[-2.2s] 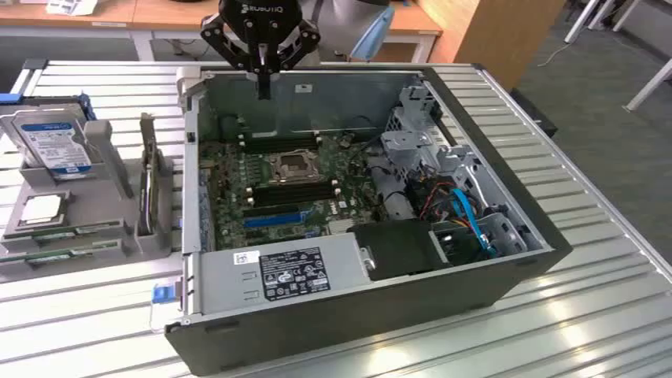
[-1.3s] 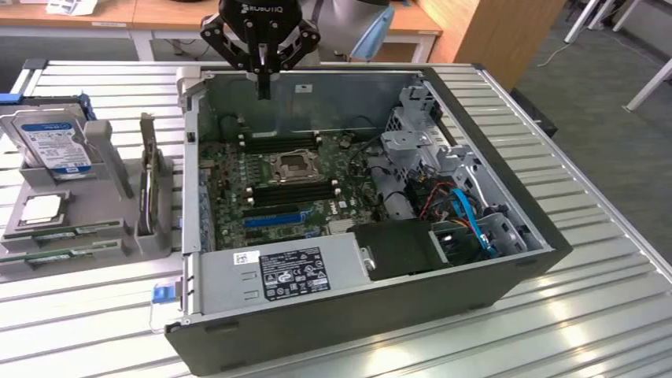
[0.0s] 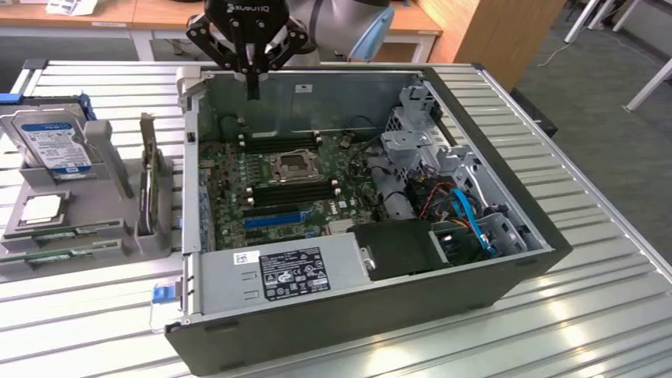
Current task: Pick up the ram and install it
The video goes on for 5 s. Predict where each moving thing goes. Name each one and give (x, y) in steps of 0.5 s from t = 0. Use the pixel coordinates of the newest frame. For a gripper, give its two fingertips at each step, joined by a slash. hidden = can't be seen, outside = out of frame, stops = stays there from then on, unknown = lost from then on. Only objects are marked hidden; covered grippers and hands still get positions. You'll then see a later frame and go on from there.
black Robotiq gripper: (250, 99)/(257, 99) (244, 99)/(251, 99) (237, 99)/(243, 99) (230, 100)/(236, 100) (221, 100)/(228, 100) (214, 100)/(222, 100) (205, 100)/(212, 100) (196, 101)/(203, 101) (186, 101)/(194, 101) (176, 101)/(184, 101) (167, 101)/(176, 101)

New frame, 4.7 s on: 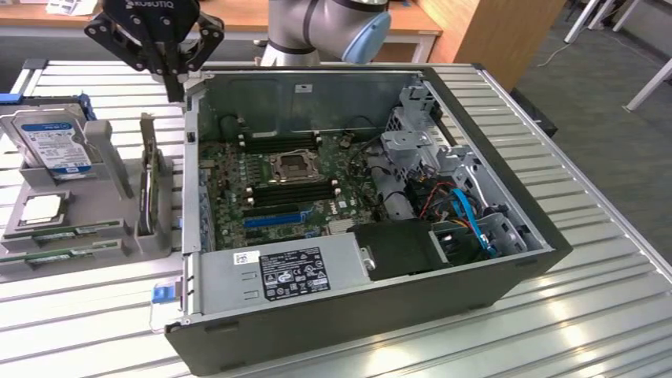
black Robotiq gripper: (172, 101)/(181, 101) (164, 102)/(172, 102) (156, 102)/(165, 102) (148, 102)/(158, 102) (139, 102)/(149, 102) (131, 102)/(140, 102) (122, 103)/(132, 103) (113, 103)/(123, 103) (104, 103)/(114, 103) (94, 104)/(104, 104) (85, 104)/(95, 104)

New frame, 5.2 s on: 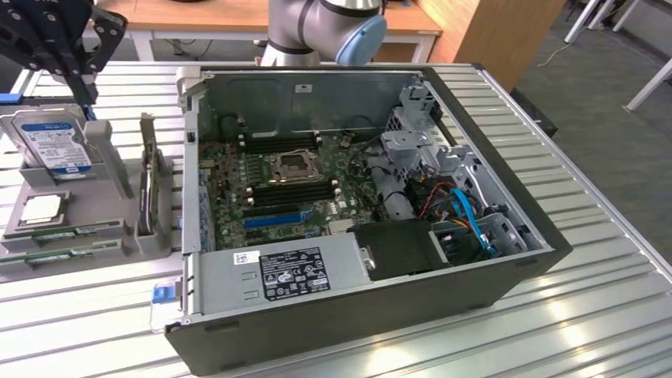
black Robotiq gripper: (81, 104)/(91, 104) (66, 104)/(77, 104) (51, 104)/(62, 104) (35, 105)/(47, 105) (26, 105)/(38, 105) (21, 105)/(32, 105) (15, 105)/(27, 105) (10, 105)/(21, 105) (6, 106)/(17, 106) (7, 111)/(19, 110) (9, 116)/(21, 115)

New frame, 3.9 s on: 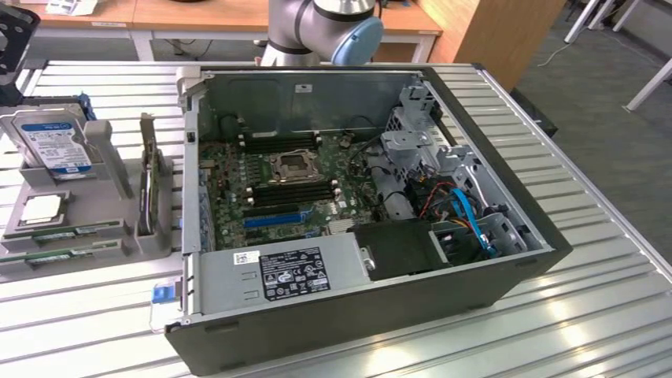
black Robotiq gripper: (5, 105)/(17, 105) (7, 110)/(19, 109) (9, 115)/(21, 114) (11, 120)/(23, 118) (13, 125)/(25, 123) (16, 129)/(29, 128) (18, 132)/(30, 131) (18, 132)/(30, 131) (18, 133)/(30, 132) (16, 136)/(29, 135) (15, 138)/(28, 137)

